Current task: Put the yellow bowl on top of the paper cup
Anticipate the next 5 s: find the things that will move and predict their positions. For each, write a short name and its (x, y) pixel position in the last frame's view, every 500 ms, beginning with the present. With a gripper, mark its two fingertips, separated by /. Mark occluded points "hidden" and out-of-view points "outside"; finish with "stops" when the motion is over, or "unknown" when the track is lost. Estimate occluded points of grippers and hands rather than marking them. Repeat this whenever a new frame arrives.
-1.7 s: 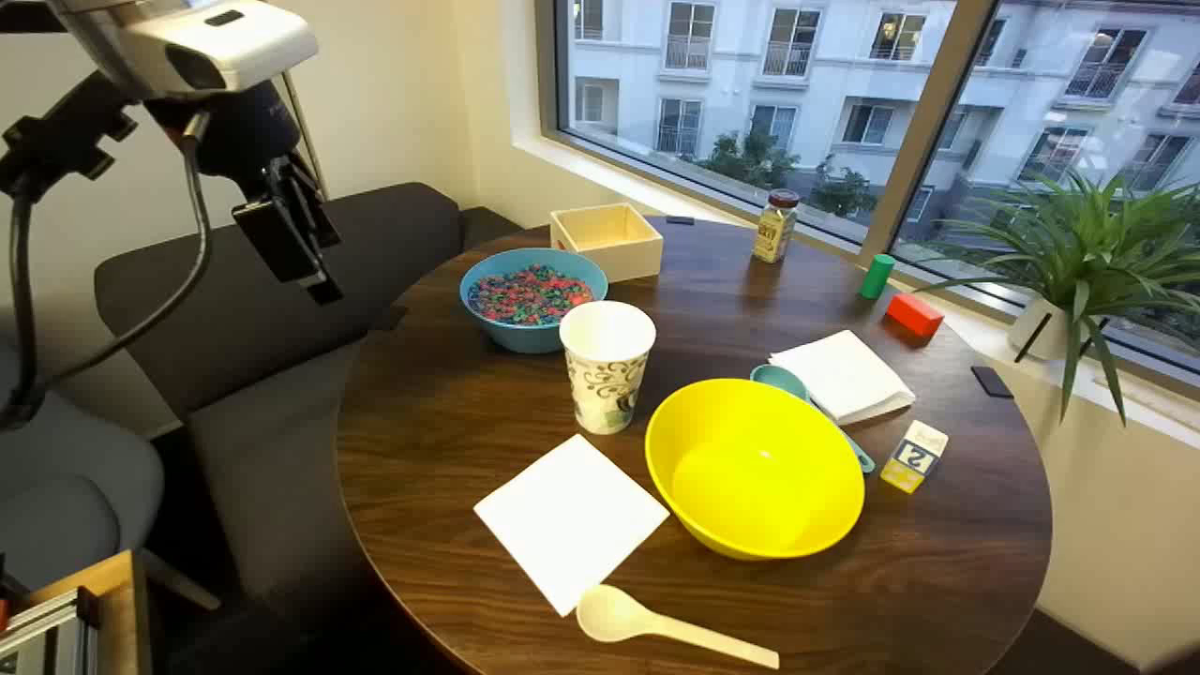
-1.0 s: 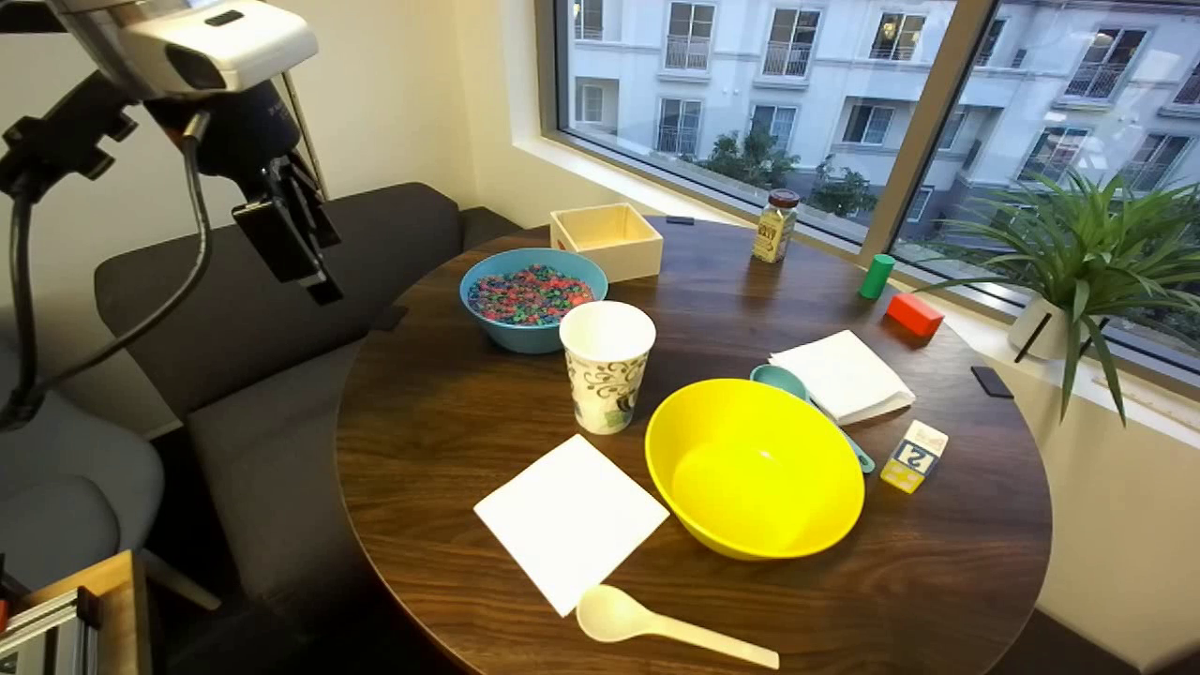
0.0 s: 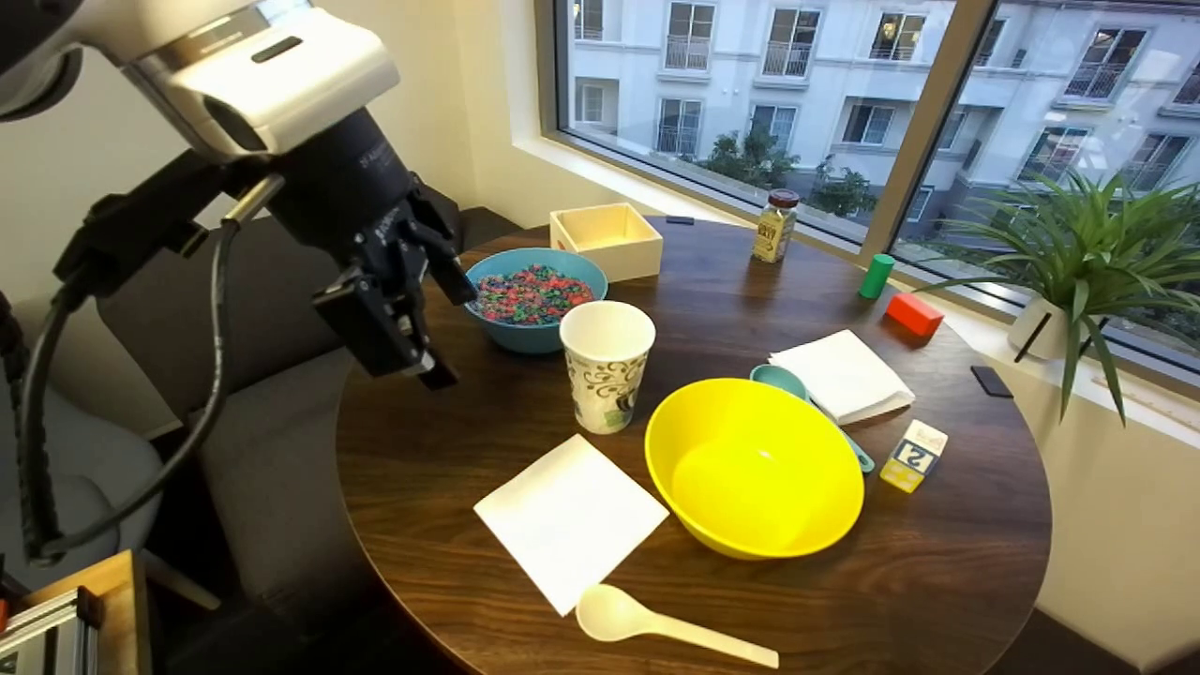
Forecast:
yellow bowl: (754, 469) (754, 469) (754, 469) (754, 469) (754, 469) (754, 469) (754, 469) (754, 461) (757, 447) (766, 436) (784, 413)
gripper: (451, 381)/(466, 304) (469, 411)/(490, 326) (548, 532)/(570, 414) (652, 567)/(652, 444) (720, 565)/(707, 451) (748, 584)/(732, 473) (749, 590)/(734, 492) (747, 565)/(742, 530) (763, 531)/(762, 518) (769, 504)/(769, 497) (789, 480)/(789, 473)

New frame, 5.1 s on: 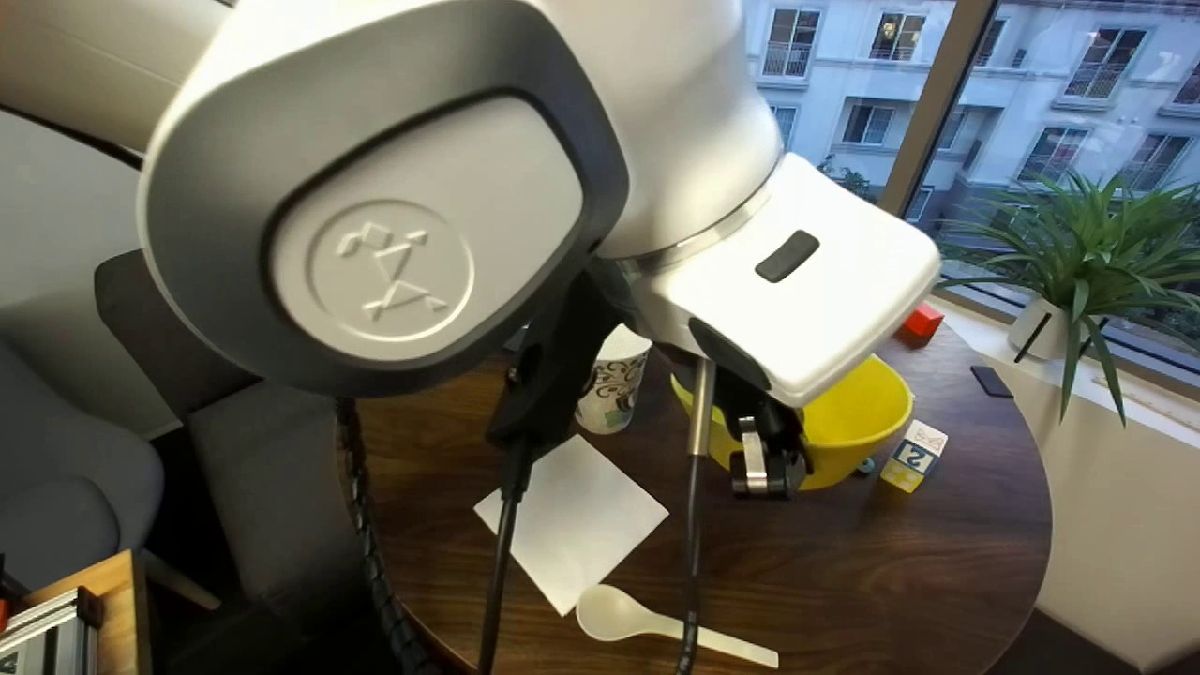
yellow bowl: (791, 401) (792, 304) (727, 223) (677, 233) (647, 241) (633, 264) (625, 276) (620, 280) (614, 284) (611, 294) (610, 294)
gripper: (796, 467)/(795, 460) (794, 364)/(794, 357) (720, 284)/(721, 278) (668, 292)/(668, 285) (636, 295)/(637, 289) (621, 325)/(622, 318) (616, 332)/(617, 326) (604, 339)/(605, 333) (600, 346)/(601, 340) (598, 355)/(599, 349) (598, 364)/(601, 343)

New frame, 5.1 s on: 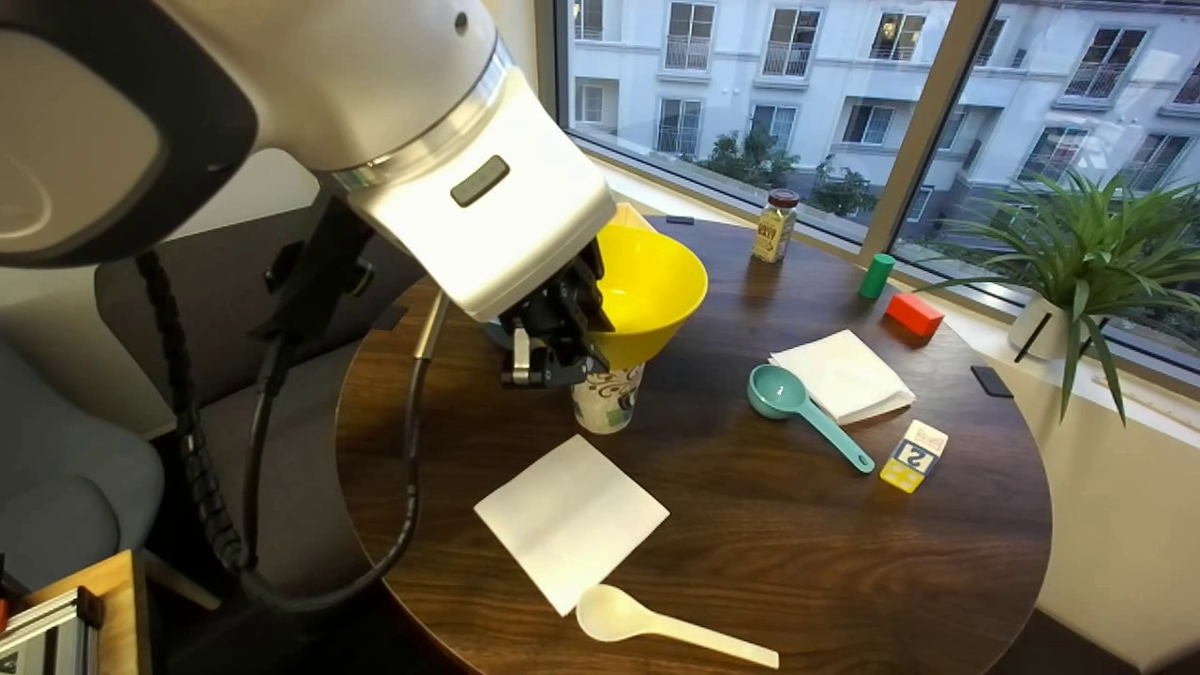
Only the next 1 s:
gripper: (597, 368)/(601, 339) (590, 393)/(602, 304) (615, 393)/(630, 277)

